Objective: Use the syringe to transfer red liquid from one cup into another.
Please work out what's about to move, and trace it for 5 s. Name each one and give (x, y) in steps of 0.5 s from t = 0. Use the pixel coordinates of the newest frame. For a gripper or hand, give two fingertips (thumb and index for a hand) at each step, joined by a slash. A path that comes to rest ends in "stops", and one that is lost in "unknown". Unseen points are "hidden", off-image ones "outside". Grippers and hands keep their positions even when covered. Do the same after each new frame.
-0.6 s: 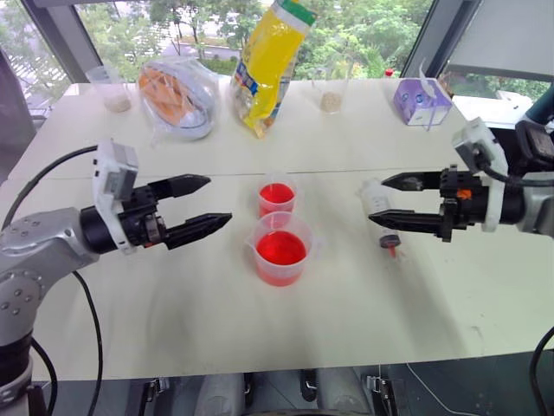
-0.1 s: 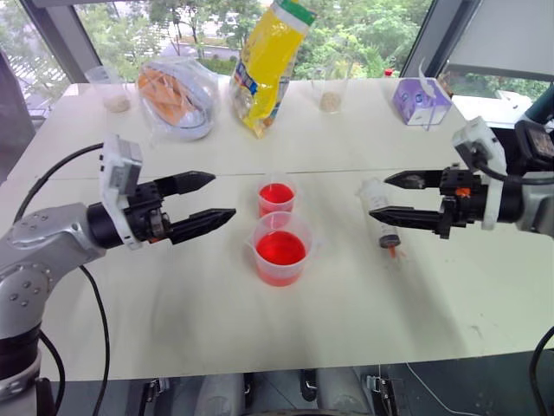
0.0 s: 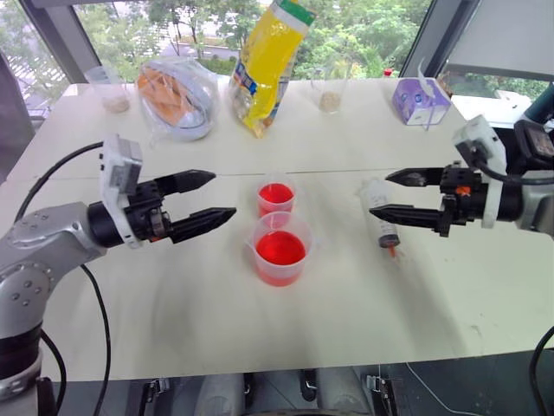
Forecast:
clear plastic syringe: (381, 214) (381, 214) (381, 214) (382, 216) (383, 219) (349, 208) (295, 197) (282, 223) (282, 227) (282, 225) (281, 219)
left gripper: (216, 175)/(237, 210) (224, 176)/(245, 212) (232, 177)/(253, 213) (234, 177)/(256, 213) (230, 173)/(252, 209) (233, 153)/(252, 189) (241, 129)/(256, 166) (260, 153)/(270, 194) (270, 180)/(278, 212) (270, 183)/(278, 199) (268, 175)/(275, 186)
right gripper: (385, 178)/(369, 211) (378, 186)/(366, 207) (370, 194)/(363, 204) (363, 201)/(358, 208) (365, 204)/(358, 211) (339, 190)/(325, 202) (300, 177)/(276, 198) (287, 205)/(264, 227) (287, 211)/(265, 232) (288, 209)/(266, 230) (287, 204)/(265, 226)
human hand: outside outside outside outside (547, 231)/(540, 220) (540, 219)/(526, 202) (531, 208)/(515, 189) (531, 198)/(521, 189) (540, 196)/(528, 190) outside outside

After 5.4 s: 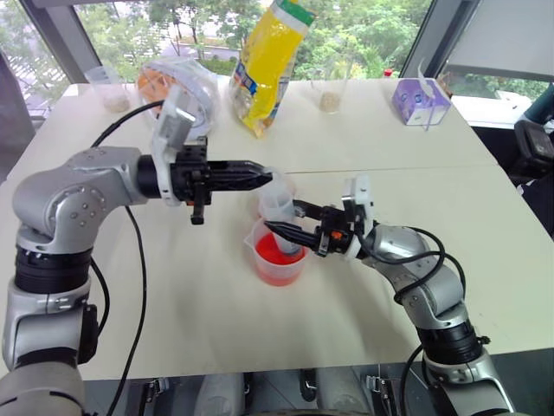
clear plastic syringe: (280, 214) (280, 212) (279, 210) (283, 166) (283, 123) (278, 128) (276, 131) (274, 135) (273, 140) (275, 133) (296, 118)
left gripper: (266, 169)/(273, 178) (264, 166)/(272, 175) (261, 148)/(267, 167) (229, 142)/(242, 174) (231, 115)/(247, 145) (253, 78)/(269, 103) (271, 62)/(280, 68) (271, 71)/(280, 78) (267, 83)/(277, 89) (267, 81)/(278, 93) (262, 91)/(280, 123)
right gripper: (287, 201)/(264, 223) (286, 203)/(264, 224) (284, 199)/(261, 221) (290, 159)/(264, 179) (291, 117)/(263, 137) (285, 119)/(259, 136) (282, 119)/(258, 134) (280, 122)/(256, 139) (279, 121)/(255, 138) (281, 113)/(257, 130) (303, 102)/(282, 120)

